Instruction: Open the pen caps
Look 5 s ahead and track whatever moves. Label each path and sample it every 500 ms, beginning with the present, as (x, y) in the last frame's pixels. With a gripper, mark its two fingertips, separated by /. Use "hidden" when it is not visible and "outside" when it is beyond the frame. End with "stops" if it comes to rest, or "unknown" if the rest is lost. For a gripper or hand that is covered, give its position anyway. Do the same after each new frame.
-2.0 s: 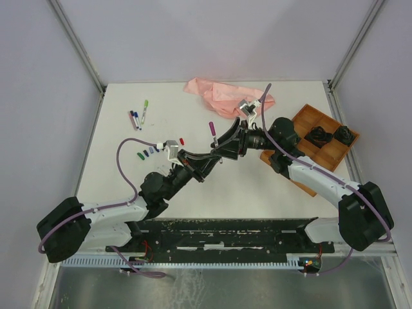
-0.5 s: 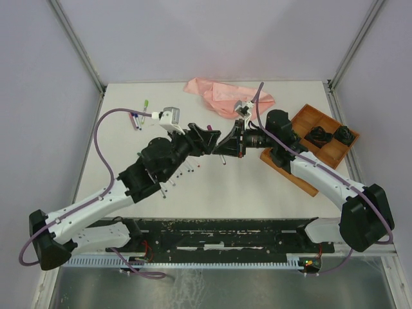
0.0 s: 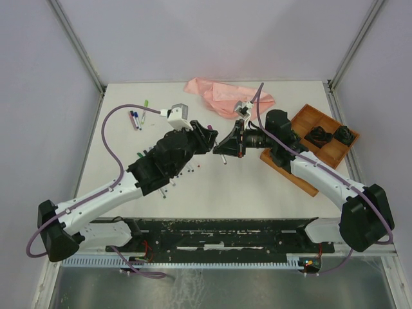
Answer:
white pen with magenta tip: (218, 147) (219, 145) (216, 142) (216, 146) (216, 150) (217, 150) (217, 150) (218, 149) (214, 152) (208, 156) (205, 157)
magenta pen cap: (211, 129) (212, 128) (185, 93) hidden hidden hidden hidden hidden (189, 138) stops
robot's left gripper: (210, 132)/(216, 131) (214, 129)/(215, 129) (190, 97)/(191, 96) (178, 95)/(179, 94) (188, 128)/(189, 128) (188, 135)/(189, 134) (187, 139)/(189, 138) (186, 139)/(190, 138) (181, 127)/(186, 125) (168, 138)/(179, 136) (151, 148)/(166, 146)
robot's right gripper: (214, 149)/(214, 149) (214, 148)/(214, 148) (211, 145)/(211, 145) (212, 153)/(212, 153) (213, 153)/(213, 153) (214, 153)/(214, 153) (214, 153)/(214, 153) (214, 152)/(214, 152) (215, 153)/(215, 153) (210, 154)/(210, 154) (207, 160)/(207, 160)

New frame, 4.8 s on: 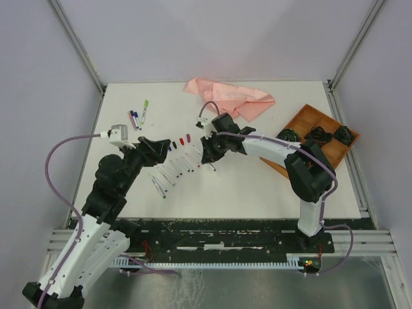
white pen with magenta tip: (205, 158) (205, 157) (200, 161) (199, 162) stops
pink highlighter pen: (133, 121) (133, 121) (133, 121) (133, 121) hidden hidden (133, 121) (133, 121) (133, 121) (132, 126) (135, 130)
robot's left gripper: (155, 141)/(169, 139) (147, 150)/(162, 147) (146, 150)/(161, 147) (149, 153)/(164, 150) (148, 150)/(165, 143) (137, 124)/(146, 115) (133, 116)/(136, 114) (129, 124)/(132, 122) (131, 125)/(134, 124) (133, 125)/(134, 125) (131, 137)/(133, 136)
robot's right gripper: (205, 160)/(205, 160) (205, 161)/(206, 161) (200, 162)/(203, 160) (200, 162)/(204, 160) (198, 148)/(202, 145) (215, 146)/(217, 143) (223, 149)/(224, 146) (226, 151)/(227, 148) stops

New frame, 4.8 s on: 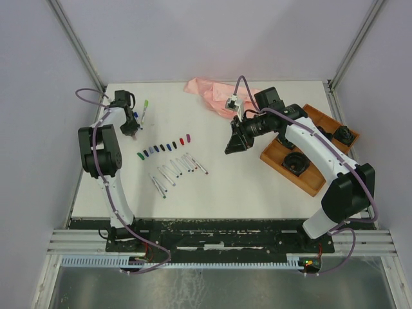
pink highlighter pen: (132, 131) (142, 129) (151, 126) (161, 124) (186, 137) (211, 149) (216, 150) stops
translucent pink pen cap: hidden hidden hidden (156, 113) (181, 123) (207, 135) (213, 136) stops
robot's left gripper: (132, 134)/(133, 134) (131, 137)/(133, 136) (131, 131)/(131, 131) (161, 129)/(161, 129) (189, 141)/(189, 141) (213, 154)/(213, 154) (219, 155)/(219, 155) stops
robot's right gripper: (226, 151)/(227, 149) (225, 151)/(226, 149) (225, 151)/(226, 148) (226, 148)/(226, 144) (222, 144)/(223, 135) (222, 143)/(221, 132) (212, 154)/(211, 145) (212, 152)/(211, 145) (212, 149)/(212, 145) stops

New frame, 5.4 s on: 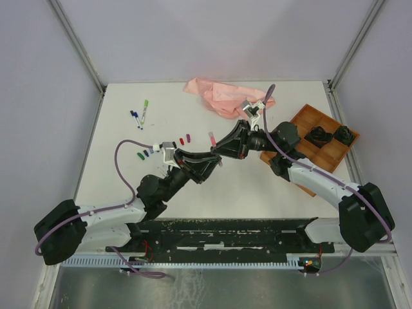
translucent pink pen cap: (212, 137) (211, 138) (211, 142) (212, 145) (212, 146) hidden hidden hidden hidden hidden (194, 137)
robot's left gripper: (217, 152)/(220, 156) (201, 144)/(208, 151) (205, 136)/(209, 138) (213, 137)/(214, 137) (216, 136)/(216, 136) (179, 76)/(179, 76) (184, 90)/(184, 90) (196, 125)/(197, 125) (198, 134)/(198, 133) (192, 136)/(194, 135) (192, 135)/(195, 134)
robot's right gripper: (211, 149)/(211, 148) (210, 150)/(210, 149) (211, 152)/(211, 151) (211, 153)/(211, 152) (211, 153)/(211, 153) (206, 150)/(206, 149) (207, 158)/(208, 157) (210, 156)/(211, 156) stops

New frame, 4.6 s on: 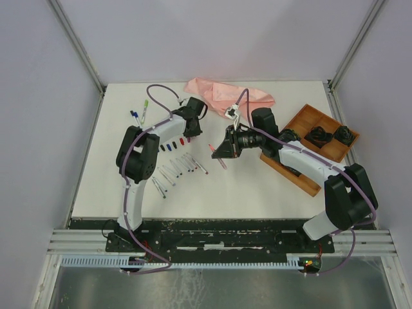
pink highlighter pen: (218, 156) (218, 156) (219, 156) (215, 157) (207, 159) (206, 161) stops
robot's left gripper: (192, 135)/(195, 135) (192, 135)/(195, 134) (188, 128)/(192, 127) (160, 135)/(172, 132) (150, 149)/(163, 145) (149, 152)/(162, 148) (149, 153)/(162, 149) (151, 148)/(167, 143) (147, 114)/(161, 108) (144, 112)/(152, 109) (143, 115)/(149, 113)
robot's right gripper: (213, 155)/(213, 155) (213, 155)/(213, 155) (214, 154)/(214, 154) (211, 156)/(211, 156) (205, 158)/(206, 157) (202, 160)/(205, 159) (200, 160)/(205, 158) (200, 152)/(204, 149) (221, 139)/(224, 135) (225, 143)/(227, 139) (226, 143)/(228, 139)

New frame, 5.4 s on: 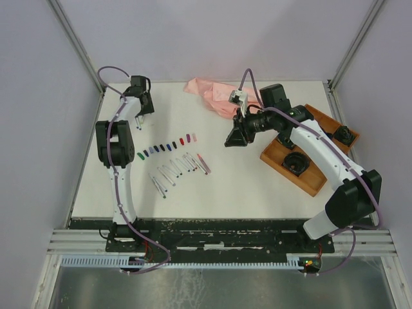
white pen with lime green cap: (145, 112) (145, 112) (148, 110) (166, 110) (196, 120) (211, 132) (220, 138) stops
robot's left gripper: (143, 114)/(149, 113) (142, 117)/(146, 116) (147, 117)/(147, 117) (164, 107)/(164, 107) (198, 130)/(198, 130) (214, 141)/(214, 141) (222, 146)/(222, 146) (223, 147)/(223, 147) (217, 145)/(223, 150) (202, 130)/(212, 134) (212, 120)/(219, 124)
robot's right gripper: (225, 144)/(227, 140) (225, 144)/(227, 140) (225, 144)/(227, 140) (225, 145)/(227, 140) (223, 139)/(225, 132) (222, 135)/(223, 126) (215, 139)/(216, 131) (212, 141)/(212, 140) stops

